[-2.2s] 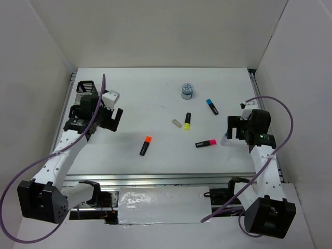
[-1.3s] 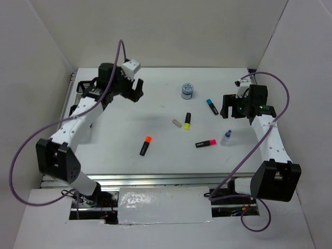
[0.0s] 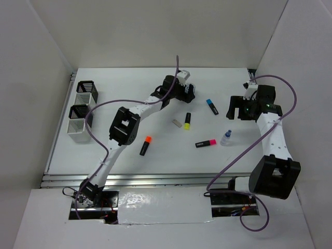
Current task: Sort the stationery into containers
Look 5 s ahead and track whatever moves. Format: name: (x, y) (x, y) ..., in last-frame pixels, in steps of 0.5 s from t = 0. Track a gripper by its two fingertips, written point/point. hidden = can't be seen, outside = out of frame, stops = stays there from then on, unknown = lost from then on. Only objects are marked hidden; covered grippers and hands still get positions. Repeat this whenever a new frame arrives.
round blue and white tub: (190, 91) (190, 91) hidden hidden hidden (134, 72) (101, 74) (82, 80) (82, 83) (82, 83) (85, 82)
robot's left gripper: (183, 91)/(194, 97) (181, 87)/(193, 92) (188, 85)/(199, 91) (188, 86)/(197, 91) (181, 87)/(190, 91) (139, 69)/(149, 70) (84, 66)/(96, 66) (71, 73)/(82, 72) (74, 79)/(85, 78) (74, 78)/(84, 77) (76, 77)/(86, 76)
robot's right gripper: (227, 115)/(243, 116) (228, 116)/(244, 117) (228, 117)/(243, 119) (228, 117)/(244, 118) (229, 116)/(244, 117) (227, 115)/(242, 116) (221, 114)/(236, 114) stops

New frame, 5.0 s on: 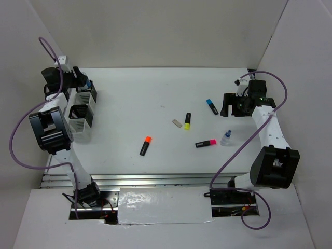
round blue and white tub: (85, 82) (85, 84) (86, 86) (87, 89) stops
clear bottle with blue cap: (226, 138) (226, 138) (226, 138) (226, 138) (226, 138) (226, 138) (226, 138) (225, 138) (223, 137) (207, 126) (189, 122)
robot's left gripper: (76, 77)/(86, 76) (77, 79)/(87, 79) (77, 81)/(88, 80) (77, 79)/(88, 79) (96, 67)/(108, 71) (123, 111)/(135, 119) (125, 111)/(136, 119) (125, 111)/(136, 120) (124, 110)/(135, 118) (134, 110)/(143, 119) (164, 112)/(168, 124)
robot's right gripper: (221, 114)/(236, 114) (221, 114)/(236, 114) (221, 114)/(236, 114) (221, 114)/(236, 113) (221, 118)/(236, 117) (222, 126)/(237, 123) (222, 133)/(235, 130) (223, 135)/(230, 132) (224, 134)/(227, 133) (215, 117)/(218, 115) (187, 119)/(189, 116)

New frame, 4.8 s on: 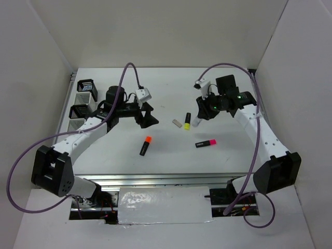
clear bottle with blue cap: (198, 119) (179, 125) (172, 124) (170, 123) (152, 115) (113, 97) (90, 91) (79, 92) (83, 99) (86, 105) (86, 105)
robot's left gripper: (154, 110)/(159, 121) (167, 112)/(173, 124) (171, 114)/(177, 127) (172, 116)/(176, 124) (167, 117)/(170, 123) (109, 91)/(115, 92) (77, 84)/(82, 84) (75, 86)/(80, 86) (73, 85)/(82, 86) (82, 78)/(92, 81) (132, 118)/(140, 124)
robot's right gripper: (199, 116)/(201, 114) (180, 119)/(183, 117) (173, 117)/(176, 116) (171, 118)/(174, 116) (168, 112)/(180, 108) (195, 90)/(207, 90) (200, 95)/(212, 96) (201, 96)/(213, 97) (203, 102)/(215, 102) (204, 110)/(216, 110) (207, 118)/(220, 117)

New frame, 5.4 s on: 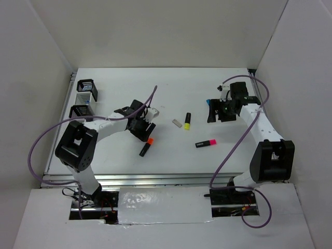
orange-capped highlighter: (146, 147) (152, 153) (154, 155) (154, 154) (151, 151) (122, 121) (88, 102) (75, 103) (78, 110) (81, 113) (83, 114)
robot's left gripper: (139, 134)/(147, 140) (141, 136)/(150, 142) (159, 146)/(160, 157) (160, 150)/(159, 162) (159, 153)/(158, 158) (123, 102)/(127, 106) (83, 100)/(87, 102) (73, 96)/(76, 97) (70, 96)/(77, 98) (98, 82)/(109, 96) (156, 102)/(161, 113)
robot's right gripper: (208, 121)/(221, 120) (210, 121)/(223, 121) (211, 122)/(224, 122) (213, 122)/(225, 122) (214, 122)/(226, 122) (213, 123)/(226, 122) (213, 123)/(225, 123) (213, 123)/(225, 123) (212, 123)/(225, 123) (215, 124)/(227, 123) (222, 122)/(235, 123)

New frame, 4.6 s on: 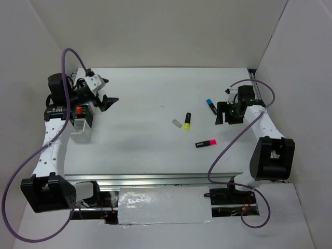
pink-capped highlighter: (205, 143) (205, 143) (205, 143) (205, 143) (198, 144) (166, 132) (99, 103) (77, 104) (75, 107) (80, 113) (82, 116)
robot's left gripper: (109, 82)/(119, 98) (165, 108)/(170, 119) (200, 131)/(203, 141) (207, 136)/(210, 146) (208, 139)/(209, 144) (172, 124)/(174, 127) (100, 90)/(104, 92) (73, 98)/(77, 99) (70, 95)/(75, 96) (70, 98)/(80, 100) (65, 90)/(78, 94)
robot's right gripper: (216, 123)/(229, 123) (224, 123)/(237, 124) (232, 126)/(244, 130) (236, 129)/(248, 134) (237, 130)/(249, 134) (236, 129)/(248, 133) (232, 128)/(244, 132) (227, 126)/(239, 130) (225, 126)/(237, 129) (224, 125)/(236, 128) (196, 121)/(207, 119)

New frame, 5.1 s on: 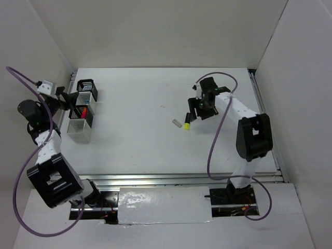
yellow-capped highlighter: (188, 121) (188, 121) (188, 124) (184, 134) (185, 136) (185, 136) (185, 136) (185, 136) (184, 137) (180, 134) (138, 106)
robot's left gripper: (64, 87)/(78, 92) (68, 93)/(82, 97) (80, 95)/(92, 102) (146, 123)/(144, 137) (153, 129)/(150, 143) (147, 125)/(148, 139) (149, 123)/(151, 135) (186, 120)/(190, 128) (186, 130)/(191, 137) (188, 135)/(190, 138) (133, 94)/(136, 96)
robot's right gripper: (192, 120)/(202, 119) (186, 120)/(197, 119) (188, 119)/(190, 119) (184, 126)/(184, 126) (187, 131)/(194, 126) (192, 130)/(194, 122) (189, 134)/(191, 127) (213, 122)/(220, 118) (222, 125)/(231, 125) (222, 126)/(230, 125) (215, 124)/(223, 123)

